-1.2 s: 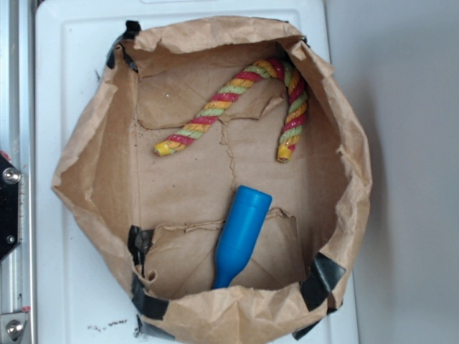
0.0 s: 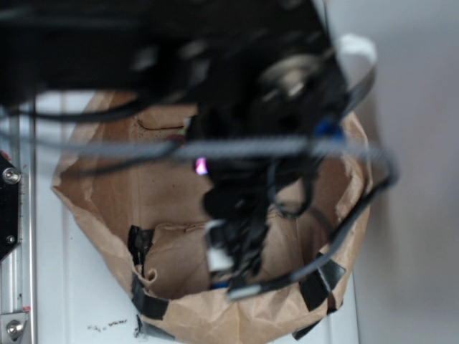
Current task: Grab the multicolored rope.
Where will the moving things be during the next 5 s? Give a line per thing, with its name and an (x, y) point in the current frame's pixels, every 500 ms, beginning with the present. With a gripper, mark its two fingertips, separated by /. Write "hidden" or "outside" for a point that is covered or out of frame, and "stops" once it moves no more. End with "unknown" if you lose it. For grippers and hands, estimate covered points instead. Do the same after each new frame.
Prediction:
multicolored twisted rope: (242, 103) (242, 103) (242, 103) (242, 103) (242, 103) (242, 103) (242, 103) (242, 104) (241, 107) (242, 116) (242, 125)
black robot gripper: (221, 252)/(208, 168) (236, 223)/(213, 140) (249, 201)/(221, 120) (261, 187)/(235, 114) (268, 177)/(242, 111) (265, 169)/(236, 107) (257, 135)/(224, 85) (260, 139)/(229, 93) (257, 143)/(232, 102) (247, 145)/(229, 106) (237, 149)/(224, 108)

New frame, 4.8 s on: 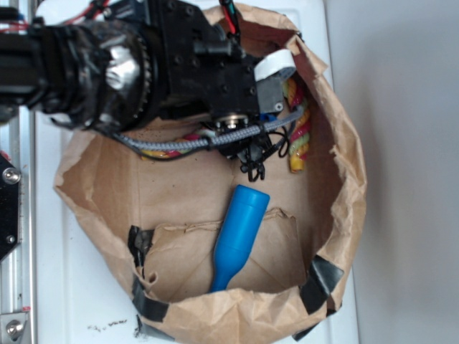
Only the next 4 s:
multicolored twisted rope: (242, 123) (242, 126) (242, 126) (242, 126) (243, 126) (243, 126) (239, 134) (227, 155) (219, 157)
black robot gripper: (238, 147)/(224, 107) (235, 152)/(221, 109) (229, 162)/(209, 107) (255, 152)/(233, 105) (260, 150)/(237, 105) (264, 149)/(240, 105) (259, 151)/(238, 112) (238, 161)/(229, 131) (216, 159)/(209, 132)

